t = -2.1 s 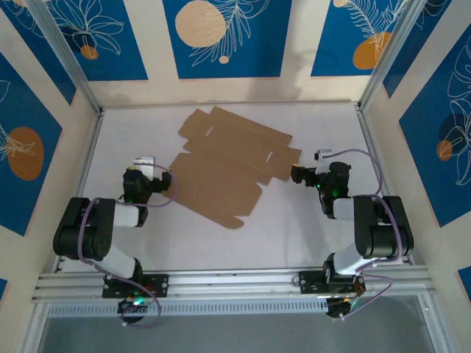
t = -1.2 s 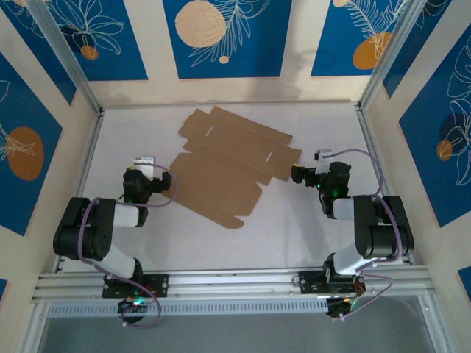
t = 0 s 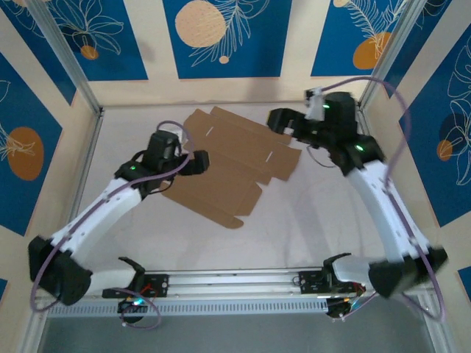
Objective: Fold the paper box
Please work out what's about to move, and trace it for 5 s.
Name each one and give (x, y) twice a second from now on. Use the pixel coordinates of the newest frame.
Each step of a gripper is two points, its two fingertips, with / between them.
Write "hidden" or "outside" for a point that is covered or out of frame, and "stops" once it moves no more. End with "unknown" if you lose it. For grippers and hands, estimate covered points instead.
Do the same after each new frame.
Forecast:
brown cardboard box blank: (228, 165) (228, 165) (228, 165) (227, 169) (226, 176) (227, 179) (227, 179) (227, 179) (229, 180) (233, 179) (237, 175)
robot's left gripper: (178, 160)/(204, 158) (204, 186)/(216, 183) (208, 175)/(208, 175) (208, 194)/(208, 194) (220, 210)/(220, 210) (192, 159)/(206, 154) (155, 151)/(170, 144) (163, 153)/(176, 146) (172, 152)/(179, 146) (177, 149)/(177, 149) (176, 143)/(176, 143)
robot's right gripper: (269, 118)/(291, 125) (257, 170)/(257, 171) (242, 182)/(242, 183) (251, 187)/(251, 188) (261, 184)/(262, 184) (235, 180)/(237, 180) (235, 195)/(236, 195) (238, 201)/(238, 201) (238, 202)/(238, 202) (236, 200)/(239, 200) (232, 159)/(251, 163)

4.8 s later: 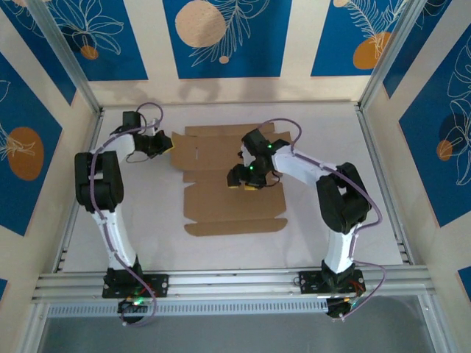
brown cardboard box blank: (233, 176) (243, 172) (246, 171) (245, 171) (245, 171) (242, 175) (238, 176) (240, 170) stops
robot's left gripper: (175, 146)/(175, 146) (182, 140)/(182, 140) (189, 140)/(189, 140) (188, 140)/(189, 140) (189, 141)/(189, 141) (189, 141)/(189, 141) (186, 141)/(187, 142) (163, 119)/(174, 116) (186, 130)/(190, 118) (188, 130)/(192, 119) (184, 122)/(188, 110)
robot's right gripper: (231, 186)/(245, 187) (239, 125)/(258, 130) (251, 106)/(267, 117) (244, 100)/(263, 102) (242, 119)/(257, 97) (239, 131)/(246, 116) (237, 129)/(238, 128) (238, 121)/(238, 120) (235, 123)/(235, 122) (233, 122)/(234, 121) (231, 124)/(231, 123)

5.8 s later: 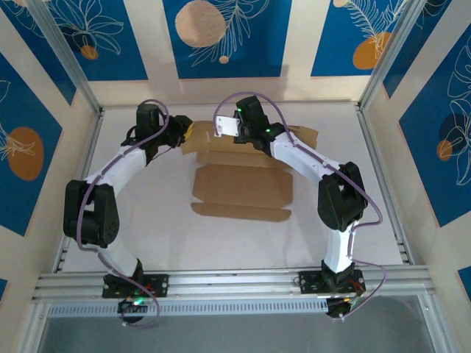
brown cardboard box blank: (245, 166) (241, 166) (237, 165) (237, 166) (236, 169) (233, 170) (231, 180) (229, 185) (228, 185) (227, 185) (233, 176)
robot's left gripper: (193, 129)/(195, 124) (199, 136)/(202, 129) (202, 129)/(205, 121) (194, 133)/(197, 125) (184, 127)/(189, 117) (200, 133)/(205, 124) (199, 138)/(203, 132) stops
robot's right gripper: (234, 123)/(234, 122) (231, 119)/(231, 118) (229, 120)/(229, 119) (229, 121)/(229, 120) (227, 126)/(227, 125) (223, 128)/(223, 127) (220, 137)/(220, 124) (218, 141)/(220, 125) (231, 119)/(237, 123) (230, 144)/(232, 160) (233, 133)/(233, 140)

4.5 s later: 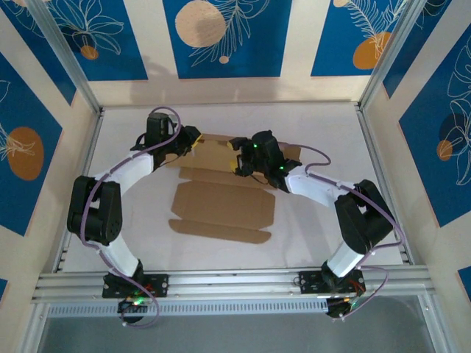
brown cardboard box blank: (227, 185) (233, 176) (237, 169) (235, 169) (233, 169) (234, 170) (238, 169) (244, 171) (244, 173) (242, 169) (240, 166)
robot's left gripper: (200, 138)/(202, 134) (199, 137)/(201, 134) (200, 135)/(202, 131) (199, 135)/(201, 131) (199, 134)/(200, 131) (199, 135)/(201, 132) (194, 140)/(200, 132) (187, 159)/(197, 154) (195, 170)/(207, 166) (193, 168)/(206, 164) (187, 168)/(200, 164)
robot's right gripper: (230, 145)/(232, 161) (233, 133)/(233, 140) (235, 124)/(236, 128) (241, 121)/(242, 133) (241, 120)/(242, 134) (239, 124)/(240, 132) (245, 124)/(245, 125) (256, 123)/(256, 124) (260, 124)/(260, 125) (258, 122)/(258, 123) (257, 121)/(257, 122)

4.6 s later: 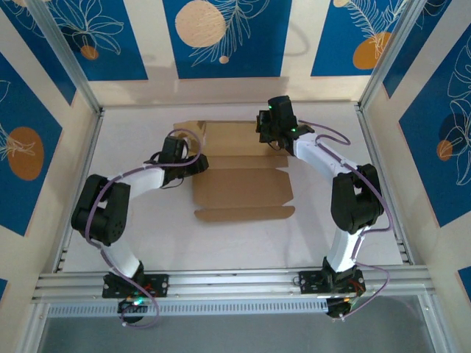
brown cardboard box blank: (241, 168) (240, 166) (237, 163) (235, 163) (245, 172) (250, 176) (251, 174) (252, 172) (256, 173) (262, 175) (266, 178)
robot's left gripper: (192, 168)/(206, 163) (187, 168)/(200, 164) (194, 160)/(201, 157) (198, 158)/(206, 155) (198, 160)/(207, 156) (168, 135)/(179, 131) (154, 152)/(162, 147) (165, 166)/(170, 163) (193, 180)/(197, 179) (202, 180)/(207, 179) (209, 182)/(213, 182)
robot's right gripper: (258, 122)/(257, 123) (257, 121)/(257, 122) (254, 121)/(254, 122) (249, 122)/(249, 124) (253, 127)/(253, 128) (255, 130)/(256, 131) (256, 126)/(256, 127) (257, 127)/(257, 128) (259, 130)/(259, 131) (265, 132)/(266, 133) (269, 134)/(269, 134)

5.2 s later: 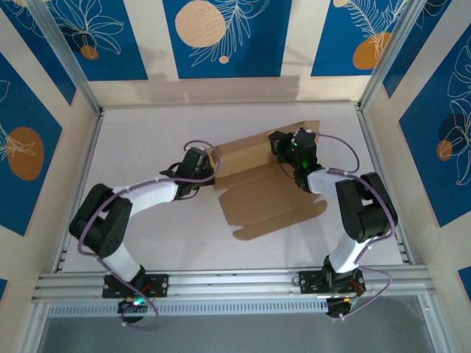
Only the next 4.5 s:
brown cardboard box blank: (267, 179) (251, 154) (249, 157) (253, 173) (254, 176) stops
robot's left gripper: (207, 173)/(211, 173) (195, 147)/(200, 146) (185, 157)/(191, 154) (187, 162)/(191, 160) (187, 164)/(190, 162) (197, 163)/(200, 161) (203, 163)/(207, 159) (210, 159)/(213, 154) (227, 161)/(230, 156) (214, 160)/(219, 154)

